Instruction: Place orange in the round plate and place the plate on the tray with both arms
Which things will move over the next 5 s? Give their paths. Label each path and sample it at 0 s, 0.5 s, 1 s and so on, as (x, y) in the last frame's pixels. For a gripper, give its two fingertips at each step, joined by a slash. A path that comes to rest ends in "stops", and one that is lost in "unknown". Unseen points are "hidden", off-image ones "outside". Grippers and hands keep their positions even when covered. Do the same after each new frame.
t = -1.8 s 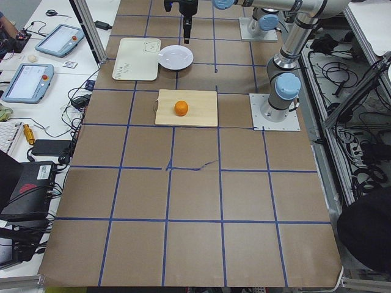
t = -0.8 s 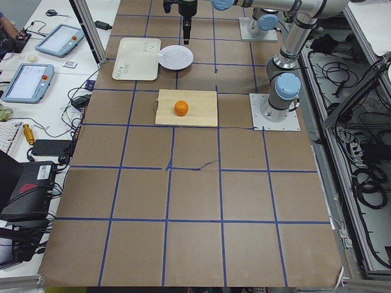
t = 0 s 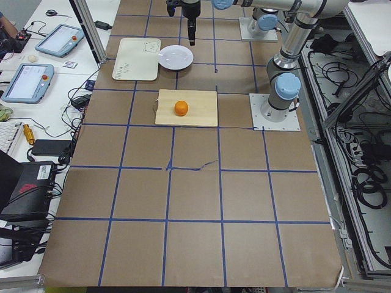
orange: (181, 108) (181, 108) (181, 108) (181, 108) (179, 106) (176, 102) (172, 98) (173, 85) (174, 70) (175, 56) (176, 56)
robot's left gripper: (192, 46)/(193, 33) (187, 46)/(188, 34) (187, 53)/(187, 41) (185, 88)/(186, 77) (181, 109)/(183, 97) (181, 112)/(183, 103) (172, 103)/(174, 95) (172, 82)/(171, 73) (175, 62)/(172, 54) (179, 60)/(175, 52) (175, 56)/(172, 45)

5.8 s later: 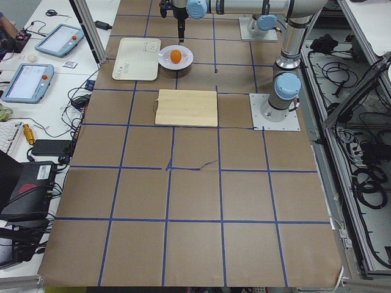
orange: (176, 56) (176, 56) (176, 56) (176, 56) (176, 56) (176, 56) (176, 57) (175, 58) (173, 59) (172, 60) (170, 61)
robot's right gripper: outside (174, 8)/(176, 4) (177, 33)/(177, 31) (176, 42)/(178, 42) (177, 46)/(179, 46) (178, 50)/(182, 50) (179, 52)/(183, 52) (180, 53)/(182, 53) (179, 52)/(180, 52) (178, 47)/(179, 47) (178, 46)/(179, 47)

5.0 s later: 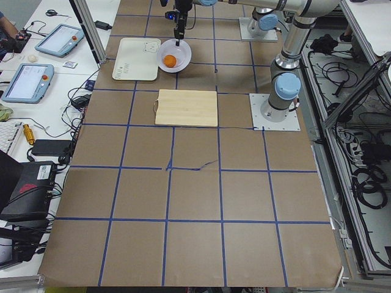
orange: (170, 61) (161, 54) (151, 47) (144, 44) (142, 49) (140, 54) stops
white round plate: (174, 56) (163, 49) (152, 43) (144, 40) (142, 46) (140, 52) stops
robot's right gripper: (178, 46)/(179, 47) (174, 39)/(175, 39) (157, 29)/(157, 30) (141, 34)/(142, 34) (142, 43)/(143, 43) (144, 46)/(145, 46) (142, 40)/(148, 42) (146, 23)/(152, 20) (163, 1)/outside outside outside

